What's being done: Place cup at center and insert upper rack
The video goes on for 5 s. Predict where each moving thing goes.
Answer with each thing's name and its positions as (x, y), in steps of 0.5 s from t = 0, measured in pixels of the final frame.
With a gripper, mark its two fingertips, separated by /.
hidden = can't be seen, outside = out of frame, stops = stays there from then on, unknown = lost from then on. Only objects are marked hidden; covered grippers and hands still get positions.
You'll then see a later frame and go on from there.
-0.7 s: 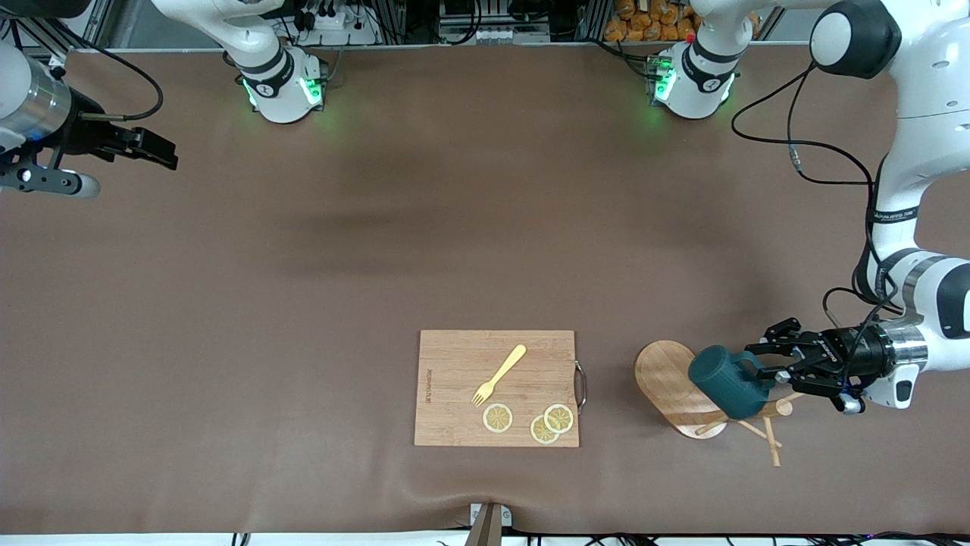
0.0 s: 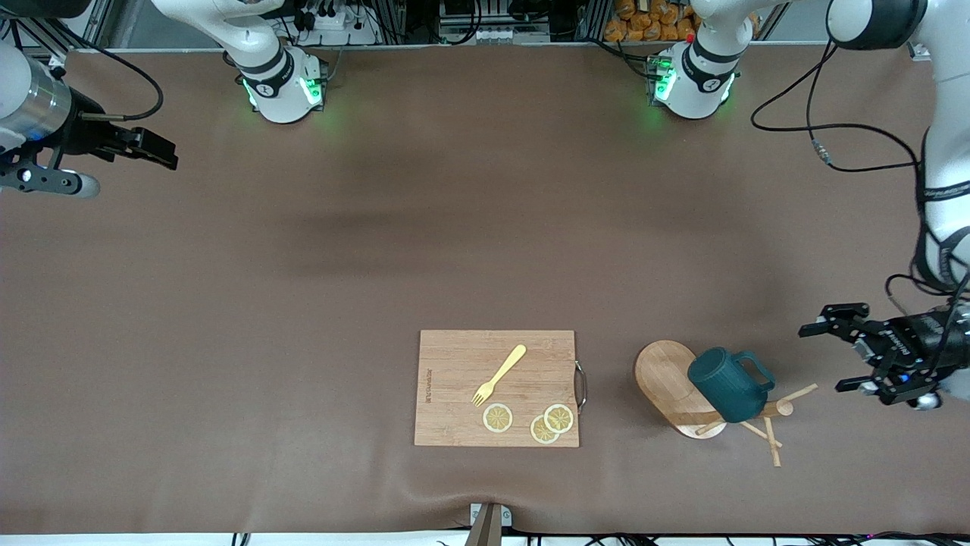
robot's left gripper: (839, 385)/(803, 334) (867, 345)/(837, 298) (879, 293)/(875, 256) (875, 263)/(914, 235) (882, 255)/(933, 228) (909, 258)/(963, 234) (894, 258)/(949, 236) (890, 255)/(949, 238) (892, 251)/(954, 237) (886, 243)/(951, 232) (886, 228)/(946, 216)
robot's right gripper: (116, 156)/(174, 163) (117, 156)/(174, 163) (120, 157)/(177, 164) (120, 158)/(177, 165) (120, 158)/(177, 165) (118, 160)/(175, 168) (103, 167)/(160, 173) (89, 177)/(147, 177) stops

